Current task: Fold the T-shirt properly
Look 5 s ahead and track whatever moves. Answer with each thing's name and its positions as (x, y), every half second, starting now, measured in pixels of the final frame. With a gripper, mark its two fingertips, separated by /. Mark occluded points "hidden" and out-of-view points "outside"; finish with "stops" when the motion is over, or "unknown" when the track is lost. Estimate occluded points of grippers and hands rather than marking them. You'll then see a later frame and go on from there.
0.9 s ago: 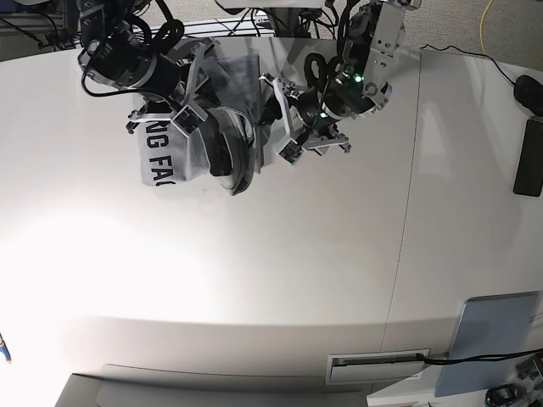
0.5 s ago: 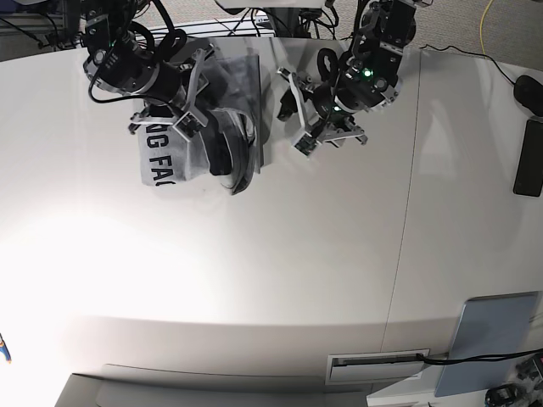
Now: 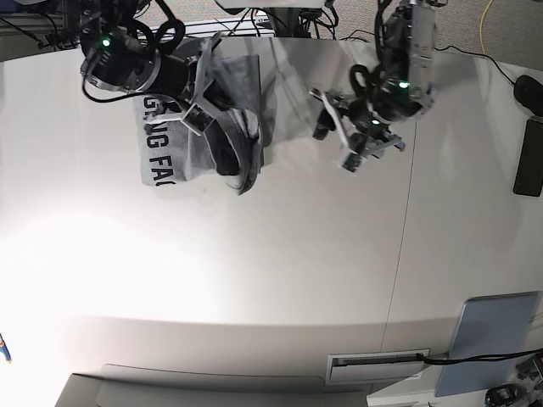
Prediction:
grey T-shirt with black lettering: (200, 117) (200, 116) (210, 111) (210, 111) (210, 111) (212, 115) (227, 134) (245, 148) (258, 150) stops
robot's left gripper: (346, 154)/(322, 141) (366, 159)/(342, 148) (366, 159)/(342, 148) (322, 141)/(321, 140) (239, 79)/(239, 78) (232, 45)/(232, 44) (292, 131)/(291, 131) (315, 178)/(314, 177) (357, 196)/(357, 196) (378, 158)/(377, 157) (408, 75)/(408, 74)
robot's right gripper: (233, 95)/(232, 96) (250, 77)/(249, 79) (269, 60)/(262, 75) (219, 116)/(217, 118) (173, 159)/(172, 160) (159, 187)/(159, 187) (146, 160)/(146, 160) (197, 114)/(196, 115) (202, 122)/(202, 123) (116, 99)/(116, 99) (98, 19)/(97, 19)

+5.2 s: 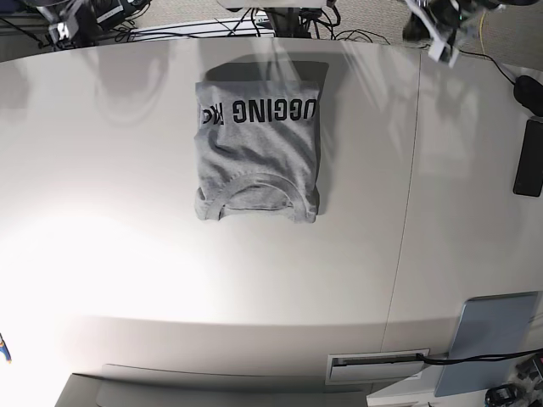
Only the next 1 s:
robot's left gripper: (409, 38)/(409, 37) outside (387, 6)/(379, 7)

